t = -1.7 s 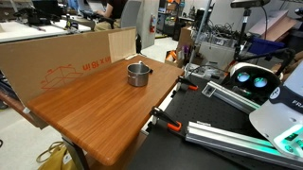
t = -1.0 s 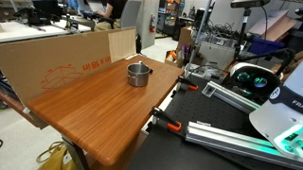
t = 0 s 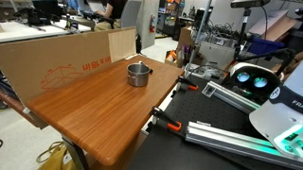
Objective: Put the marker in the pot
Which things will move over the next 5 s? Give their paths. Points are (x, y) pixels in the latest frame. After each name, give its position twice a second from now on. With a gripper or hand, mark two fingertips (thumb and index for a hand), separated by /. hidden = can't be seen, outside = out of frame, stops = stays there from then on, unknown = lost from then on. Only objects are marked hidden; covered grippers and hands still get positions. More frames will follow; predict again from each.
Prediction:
human hand with controller: outside outside outside outside (266, 66)/(261, 67) (274, 38)/(266, 39) (284, 10)/(276, 11) (286, 7)/(280, 8) (279, 16)/(272, 17) (271, 25)/(264, 26) (267, 36)/(260, 37)
gripper: outside outside outside outside outside outside outside outside outside outside (184, 9)/(170, 5)

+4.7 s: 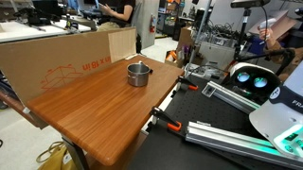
black and white marker: (146, 67) (146, 67) (146, 67) (146, 67) (146, 67) (145, 66) (143, 66) (142, 66) (140, 59) (138, 49) (138, 46)
human hand with controller: (268, 29)/(261, 30) (266, 42)/(259, 43) (264, 55)/(257, 56) outside outside outside outside outside outside outside (276, 45)/(269, 46)
gripper: (194, 4)/outside (174, 16)/(158, 13) (161, 35)/(145, 34) (153, 48)/(137, 48) (151, 59)/(135, 60) (148, 64)/(133, 66) (144, 65)/(133, 67) (143, 65)/(139, 66) (139, 63)/(135, 64) (138, 50)/(134, 50) (137, 39)/(132, 39)

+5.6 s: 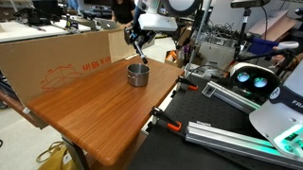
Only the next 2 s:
black and white marker: (141, 53) (138, 62) (137, 65) (137, 68) (137, 70)
human hand with controller: (281, 49)/(275, 50) (282, 55)/(275, 57) (281, 50)/(274, 52) (279, 44)/(272, 46) (278, 40)/(271, 42)
gripper: (138, 48)/(134, 49) (134, 54)/(130, 55) (136, 61)/(130, 63) (142, 60)/(128, 64) (142, 54)/(124, 57)

